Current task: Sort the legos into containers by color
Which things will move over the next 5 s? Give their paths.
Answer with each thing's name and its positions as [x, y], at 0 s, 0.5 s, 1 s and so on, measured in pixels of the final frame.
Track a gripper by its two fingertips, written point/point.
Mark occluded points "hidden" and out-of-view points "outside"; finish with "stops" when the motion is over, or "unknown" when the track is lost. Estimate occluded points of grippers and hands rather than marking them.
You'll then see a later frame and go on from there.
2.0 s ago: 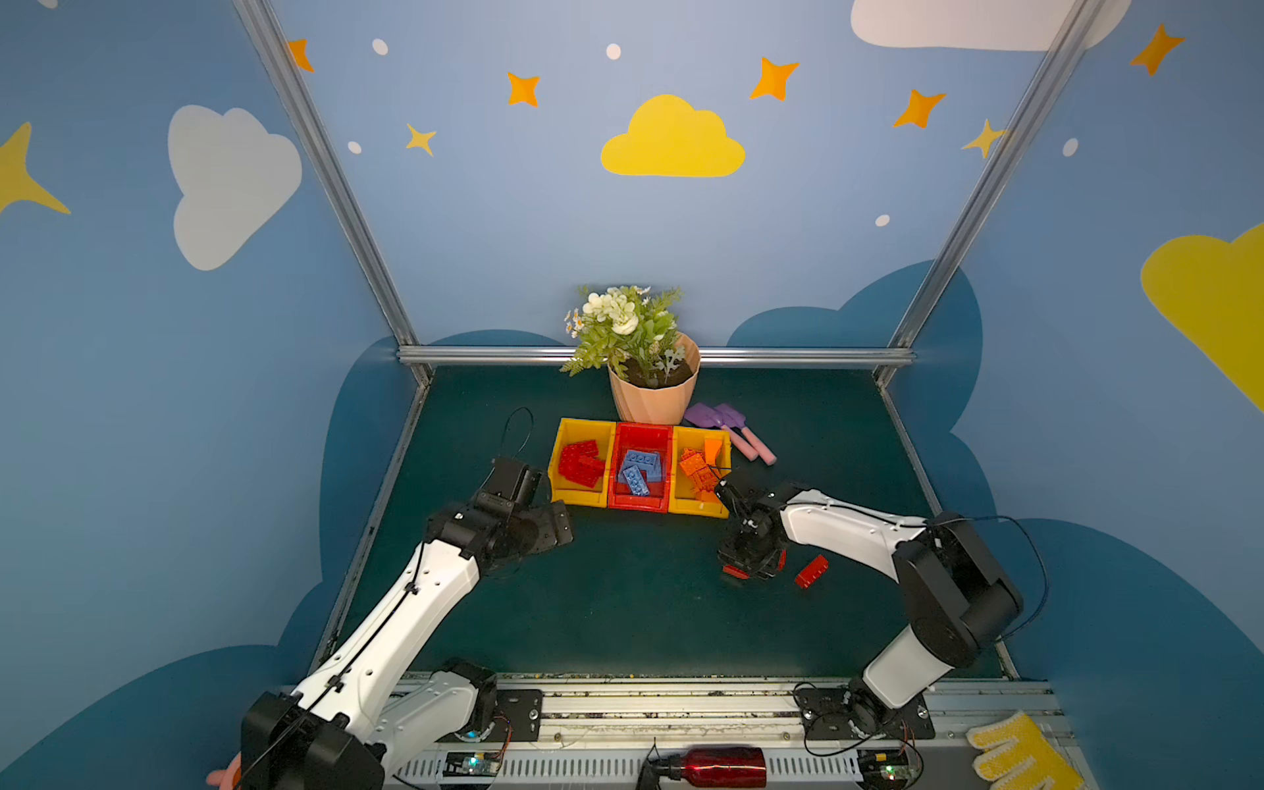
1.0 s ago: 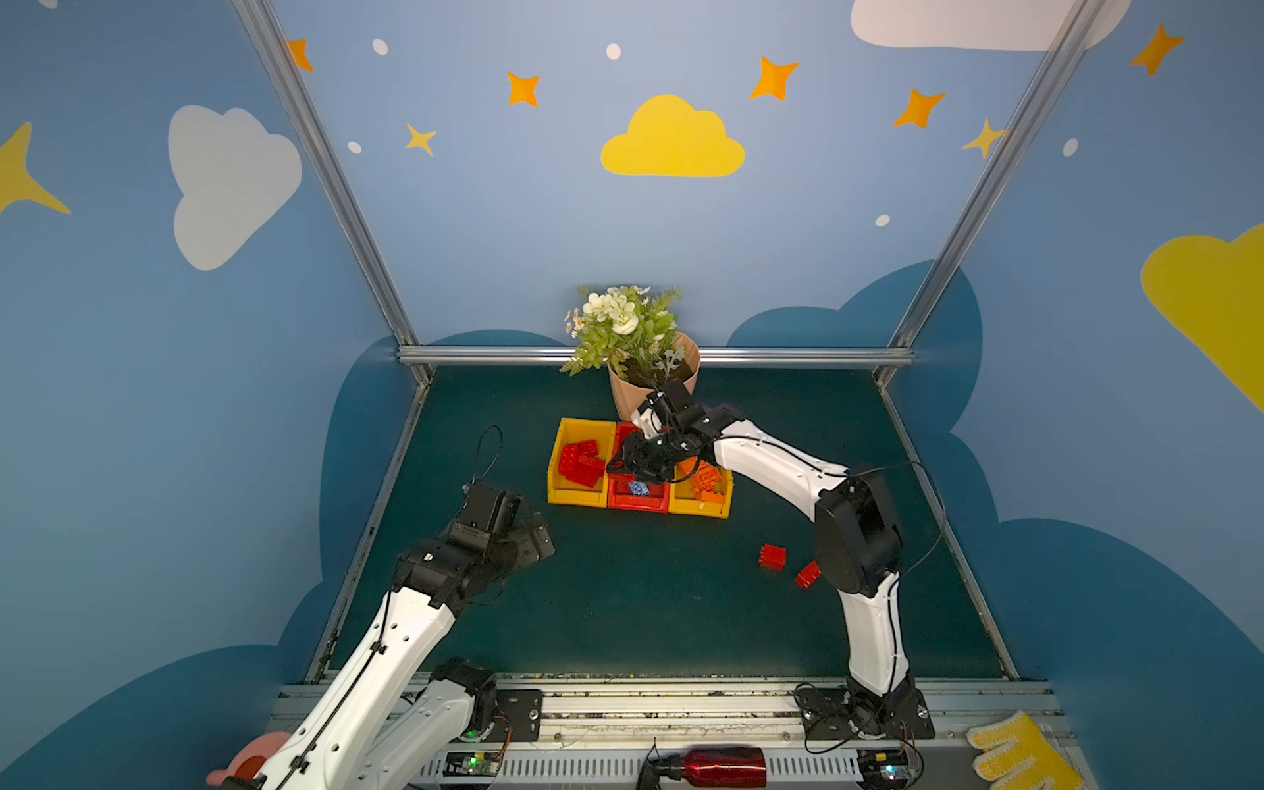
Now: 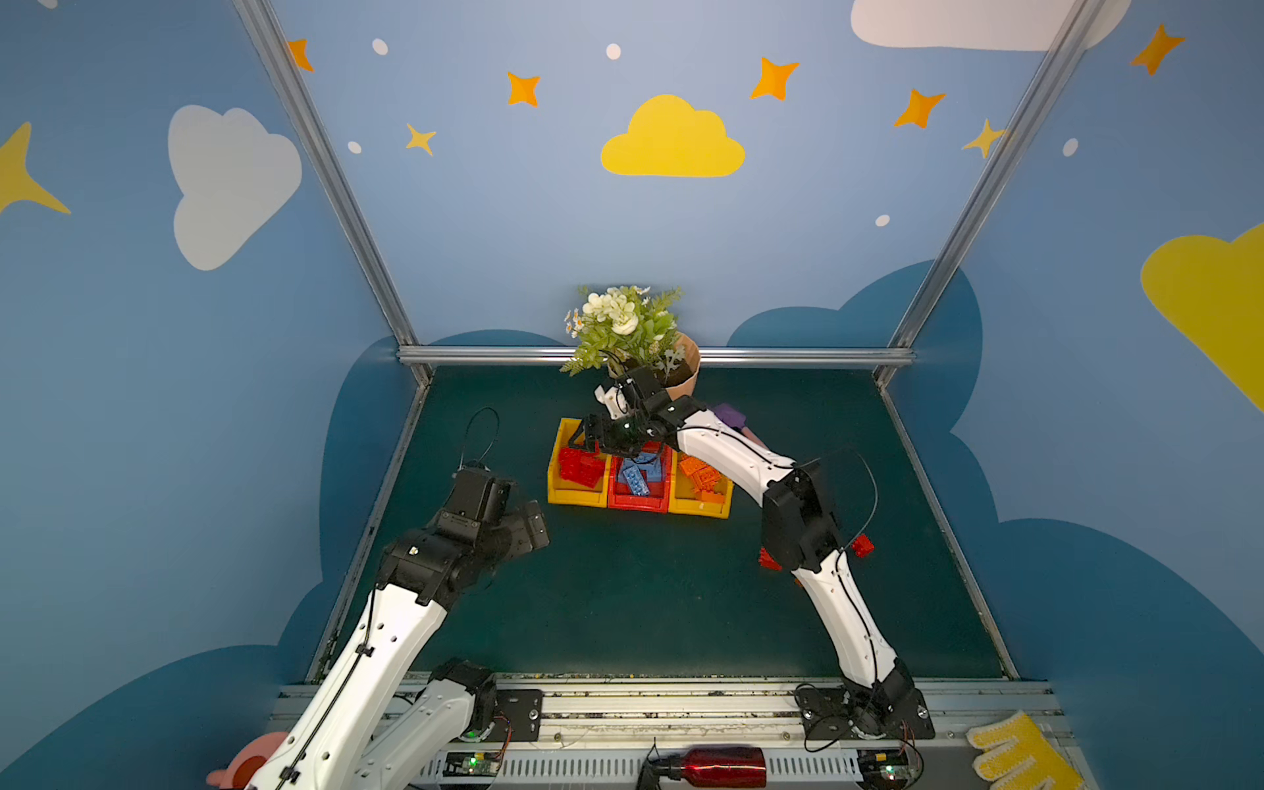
wide red lego brick: [772, 557] [772, 557] [772, 557] [772, 557] [772, 557] [766, 549] [662, 466] [584, 443] [582, 449] [581, 460] [581, 460]
left gripper: [547, 545]/[537, 504] [579, 534]/[573, 497] [632, 560]/[634, 521] [671, 580]/[681, 541] [660, 579]/[670, 539] [640, 575]/[648, 533] [583, 553]/[575, 512] [565, 556]/[557, 517] [557, 553]/[547, 513] [564, 552]/[555, 512] [598, 546]/[596, 505]
right gripper: [571, 434]/[591, 454] [642, 467]/[658, 491] [709, 512]/[727, 538] [762, 547]/[782, 574] [758, 549]/[782, 571] [752, 543]/[774, 555] [654, 462]/[668, 474] [578, 437]/[590, 449] [576, 438]/[589, 452] [598, 447]/[617, 466] [723, 512]/[738, 534]

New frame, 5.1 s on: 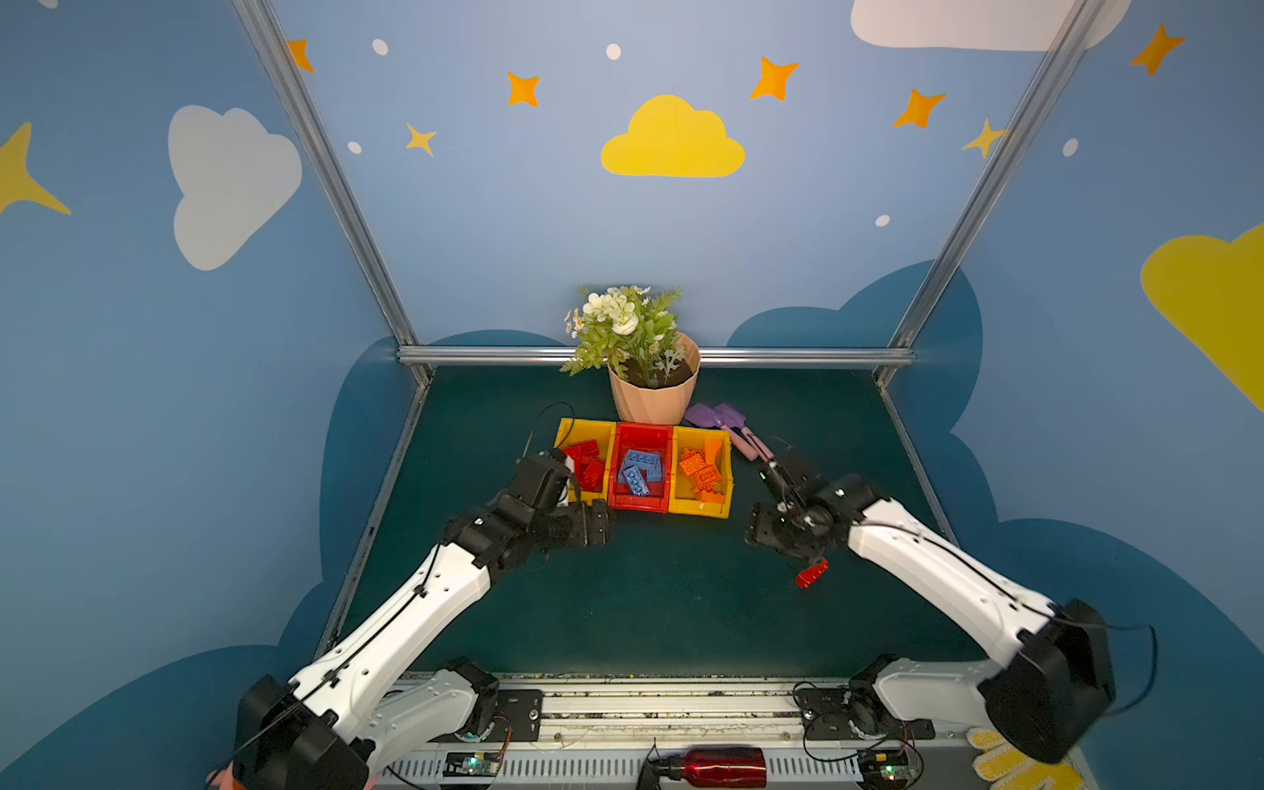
long red lego brick: [812, 571] [812, 571] [813, 574] [794, 551] [714, 477] [621, 428] [593, 435] [591, 456] stops
left gripper: [604, 545]/[604, 504] [669, 560]/[677, 519] [666, 555]/[674, 514] [630, 536]/[634, 496] [578, 513]/[574, 474] [551, 511]/[542, 473] [539, 512]/[527, 473] [537, 510]/[525, 470] [608, 516]/[606, 479] [702, 540]/[710, 503] [720, 551]/[730, 513]
right gripper: [749, 525]/[762, 547] [799, 561]/[830, 596] [803, 560]/[830, 588] [787, 540]/[805, 561] [713, 472]/[722, 490] [619, 425]/[628, 441] [589, 424]/[602, 441] [587, 429]/[604, 446] [705, 459]/[724, 482] [829, 514]/[857, 550] [855, 527]/[887, 571]

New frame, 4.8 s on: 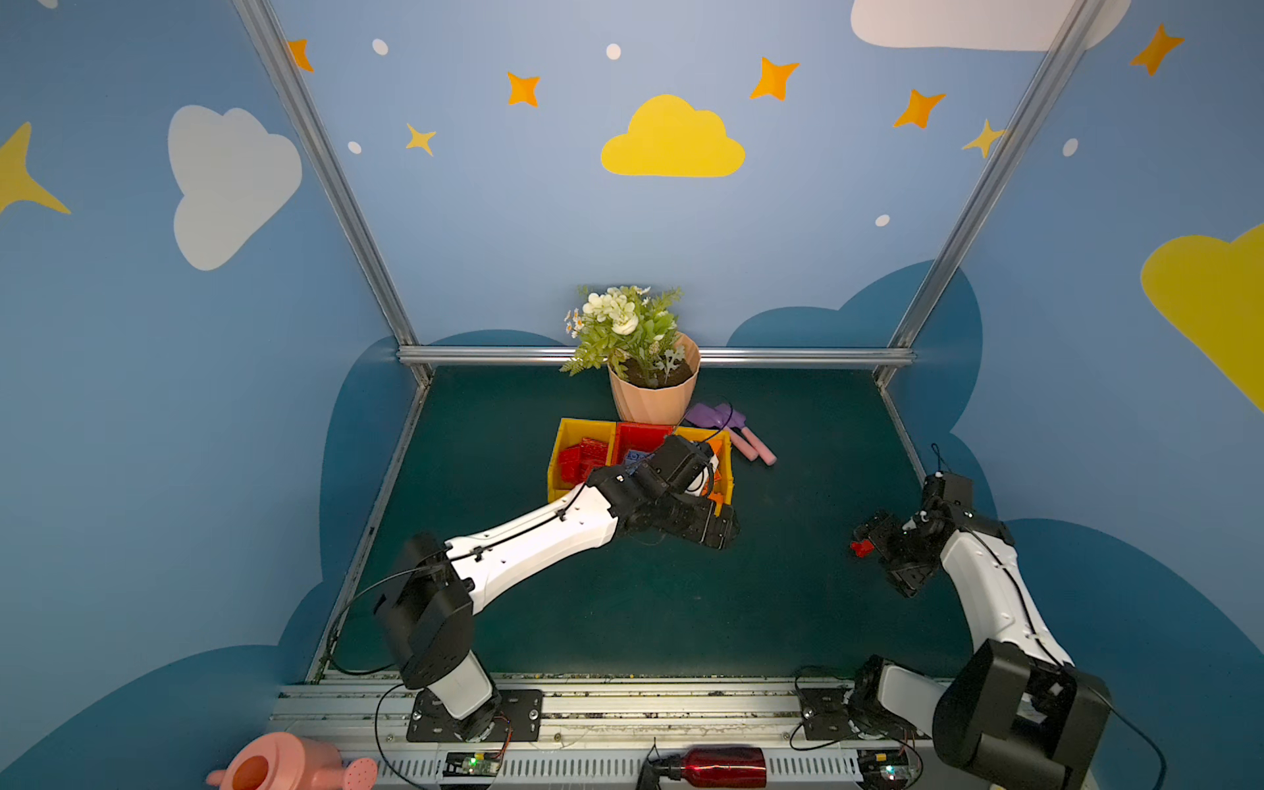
small square red lego brick: [861, 545] [861, 545] [861, 545] [861, 545] [861, 545] [826, 519] [689, 454] [593, 433] [590, 446] stops
left gripper: [725, 549]/[735, 512] [713, 549]/[723, 510] [706, 533]/[716, 496] [703, 521]/[709, 486] [703, 517]/[709, 482] [677, 523]/[683, 486] [596, 521]/[594, 484] [557, 523]/[547, 484] [552, 523]/[540, 484] [543, 521]/[529, 484] [525, 537]/[512, 508]
right gripper: [855, 529]/[889, 575] [856, 524]/[884, 565] [859, 520]/[882, 557] [859, 525]/[879, 557] [859, 533]/[873, 553] [824, 506]/[837, 525] [683, 448]/[695, 462] [587, 427]/[598, 440] [583, 427]/[600, 444] [596, 429]/[616, 446] [731, 470]/[747, 498]

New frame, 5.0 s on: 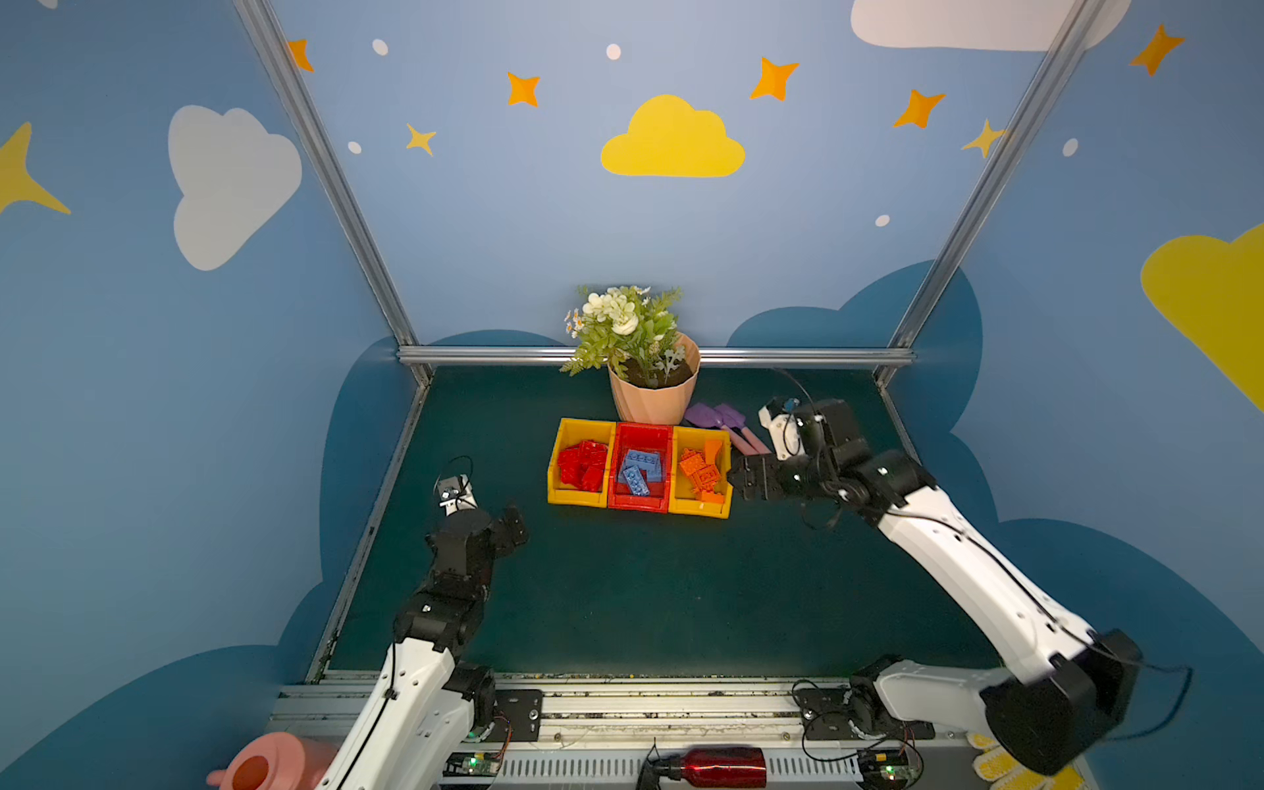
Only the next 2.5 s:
left gripper: [525, 537]/[512, 508] [521, 529]/[513, 502] [524, 521]/[516, 495] [526, 511]/[519, 485] stops
right gripper: [731, 470]/[747, 498] [796, 512]/[802, 547] [805, 501]/[807, 526] [809, 491]/[810, 513] [802, 485]/[804, 508] [798, 484]/[800, 506]

